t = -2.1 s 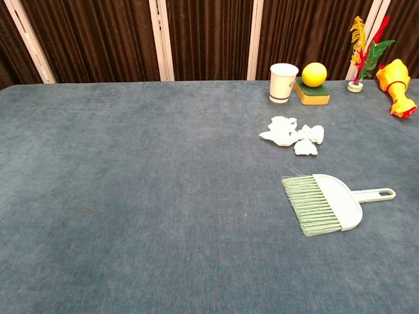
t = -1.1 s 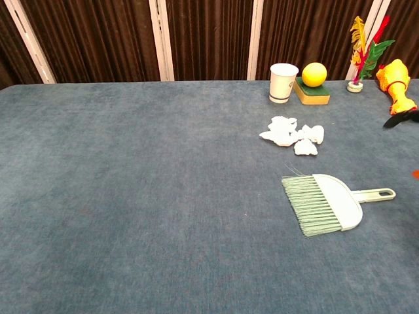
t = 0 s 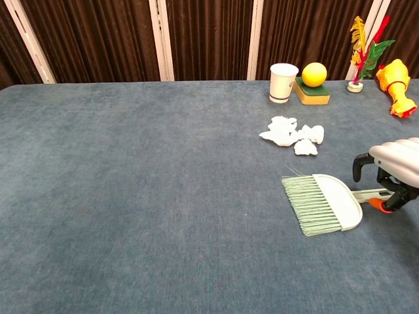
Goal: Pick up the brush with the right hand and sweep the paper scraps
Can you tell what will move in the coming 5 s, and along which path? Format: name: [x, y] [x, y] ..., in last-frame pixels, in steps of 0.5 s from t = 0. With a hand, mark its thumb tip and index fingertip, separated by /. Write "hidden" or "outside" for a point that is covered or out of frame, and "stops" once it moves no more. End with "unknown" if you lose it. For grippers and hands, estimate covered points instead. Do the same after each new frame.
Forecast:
pale green hand brush: [331, 203] [331, 203] [331, 205] [332, 181] [321, 145] [289, 131] [297, 124] [337, 105] [337, 96] [293, 115] [317, 121]
twisted white paper scrap: [311, 134] [311, 134] [311, 134] [311, 134] hidden [311, 134] [312, 134] [316, 130] [319, 126] [319, 126] [325, 121]
small white paper scrap: [306, 148] [306, 148] [306, 148] [306, 148] hidden [306, 148] [306, 148] [306, 148] [306, 148] [306, 148] [314, 145]
right robot hand: [369, 201]/[356, 181] [372, 207]/[361, 190] [371, 208]/[365, 194] [377, 174]/[371, 160] [364, 134]/[360, 121] [326, 119]/[322, 107] [331, 111]/[327, 100] [375, 90]/[370, 78] [377, 76]/[371, 64] [329, 95]/[323, 83] [351, 103]/[345, 92]

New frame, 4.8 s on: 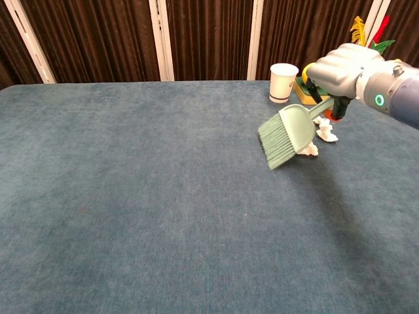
pale green hand brush: [293, 131] [354, 107] [362, 85] [329, 107] [329, 119] [360, 88] [378, 76] [375, 108] [369, 167] [371, 196] [371, 203]
twisted white paper scrap: [319, 126] [334, 113] [337, 109] [335, 109] stops
small white paper scrap: [306, 148] [325, 140] [329, 141] [327, 145] stops
right robot hand: [325, 113]/[319, 103] [391, 87]/[384, 76] [402, 64]/[395, 52] [366, 84]/[359, 73] [365, 98]/[358, 88] [400, 70]/[393, 60] [418, 64]/[414, 50] [415, 102]/[414, 87] [413, 157]/[395, 135] [418, 176]/[388, 133] [418, 170]/[403, 125]

